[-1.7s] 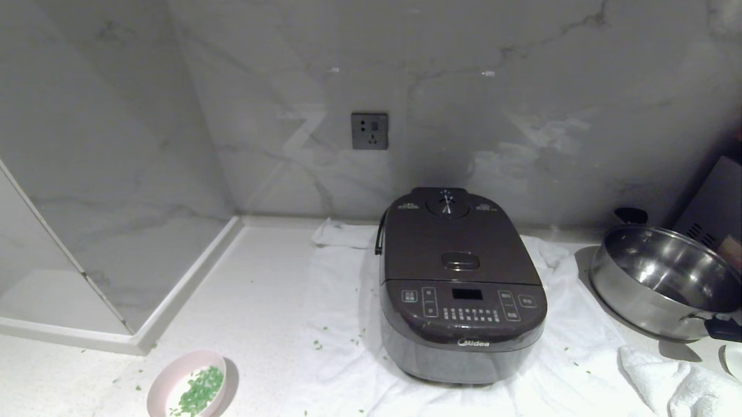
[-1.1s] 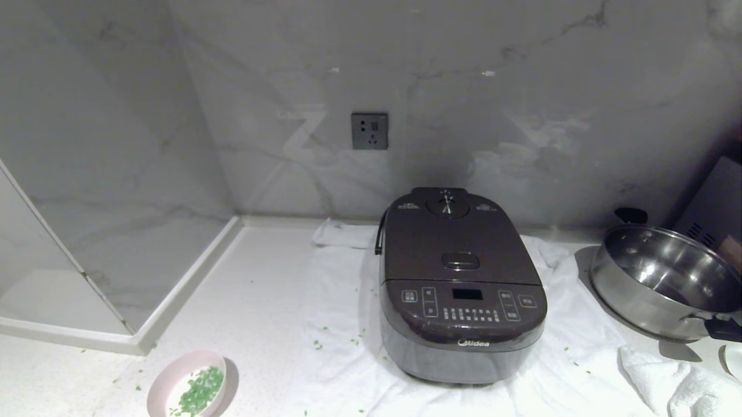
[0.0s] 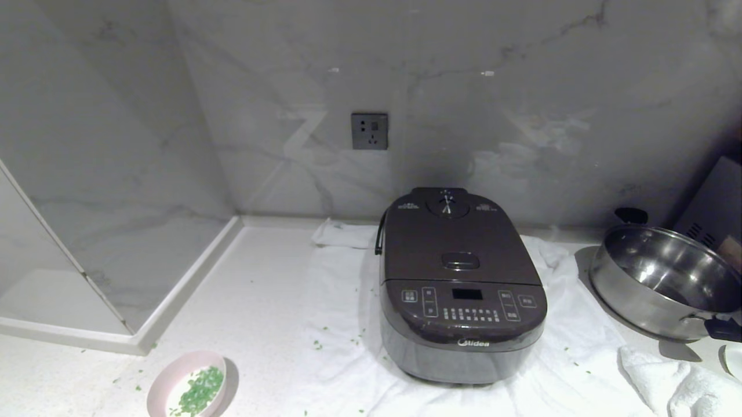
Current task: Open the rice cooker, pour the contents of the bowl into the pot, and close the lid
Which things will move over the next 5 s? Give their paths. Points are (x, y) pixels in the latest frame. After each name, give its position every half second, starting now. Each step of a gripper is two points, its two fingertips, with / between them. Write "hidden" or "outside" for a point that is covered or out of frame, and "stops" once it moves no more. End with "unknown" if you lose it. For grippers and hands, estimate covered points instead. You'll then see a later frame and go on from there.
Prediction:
robot's right gripper: outside outside outside outside outside outside outside outside outside (702, 165)/(703, 165) (544, 206)/(545, 207)

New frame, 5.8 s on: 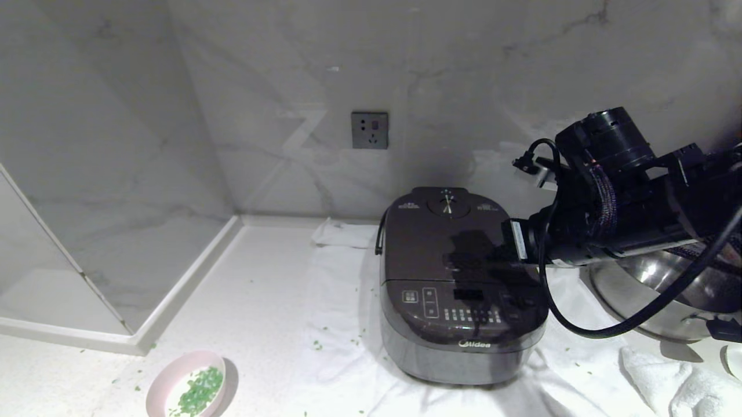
dark rice cooker lid: (456, 239) (456, 239) (456, 239) (456, 239) (456, 239) (458, 205) (460, 172) (461, 141) stops
robot's right gripper: (490, 259)/(491, 259) (476, 248)/(476, 248) (464, 255)/(465, 256) (453, 254)/(454, 254) (453, 268)/(454, 268) (457, 268)/(458, 268) (448, 245)/(449, 245) (484, 248)/(485, 247) (590, 264)/(591, 264) (733, 245)/(734, 245) outside

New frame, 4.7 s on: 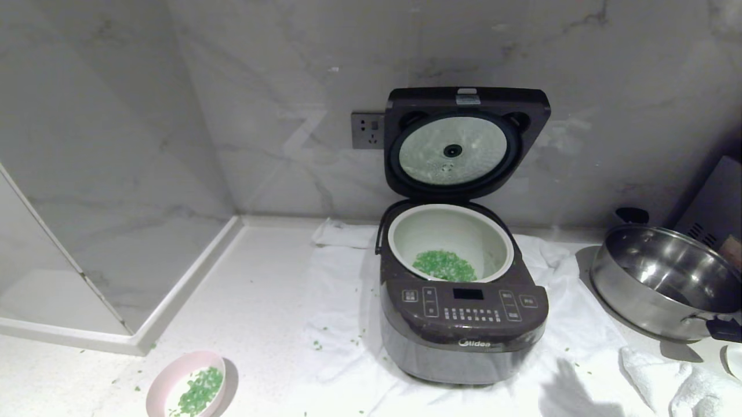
dark rice cooker lid: (461, 144) (461, 144) (461, 144) (461, 143) (461, 141) (462, 139) (496, 136) (530, 134) (596, 141) (724, 174) (735, 206)
chrome faucet handle: hidden hidden hidden hidden hidden hidden hidden hidden hidden (123, 257) (175, 241)

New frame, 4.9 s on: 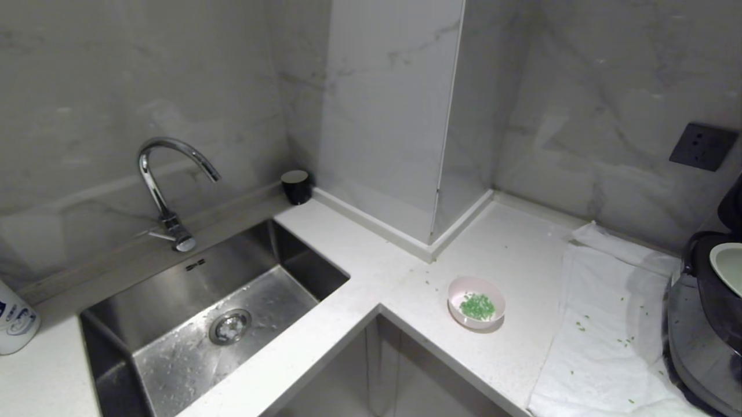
chrome faucet handle: (175, 241) (175, 241) (175, 241) (165, 248) (152, 258) stops
robot's left gripper: outside outside outside outside outside outside outside (95, 294)/(98, 293) (132, 279)/(142, 274) (113, 265)/(151, 246) (109, 272)/(154, 246)

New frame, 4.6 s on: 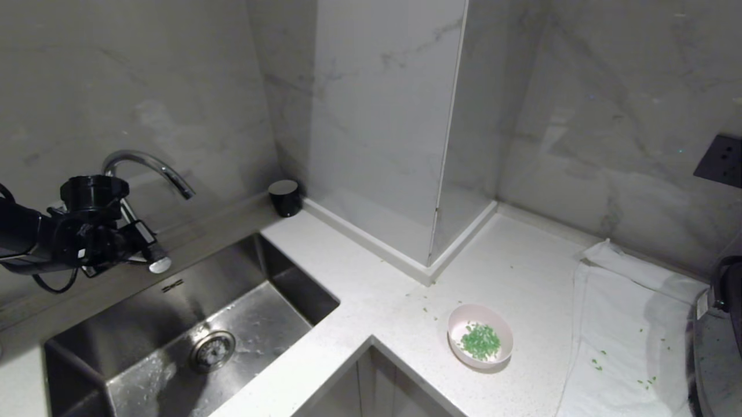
robot's left gripper: (110, 263)/(150, 241) (111, 272)/(156, 246) (106, 269)/(152, 241) (102, 272)/(141, 248) (118, 261)/(125, 257) (117, 262)/(124, 258) (120, 265)/(127, 261) (119, 265)/(126, 260) (120, 262)/(126, 258) (120, 262)/(127, 258) (114, 265)/(133, 253)

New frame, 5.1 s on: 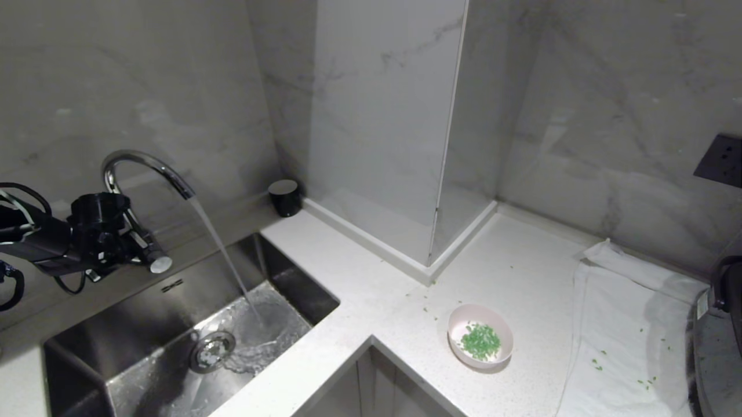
robot's left gripper: (110, 267)/(136, 251) (108, 274)/(148, 249) (118, 285)/(167, 254) (145, 291)/(196, 275) (133, 277)/(191, 285) (60, 330)/(122, 377) outside outside stops
robot's right gripper: outside outside outside outside outside outside outside outside outside (627, 285)/(628, 285) (528, 325)/(529, 325)

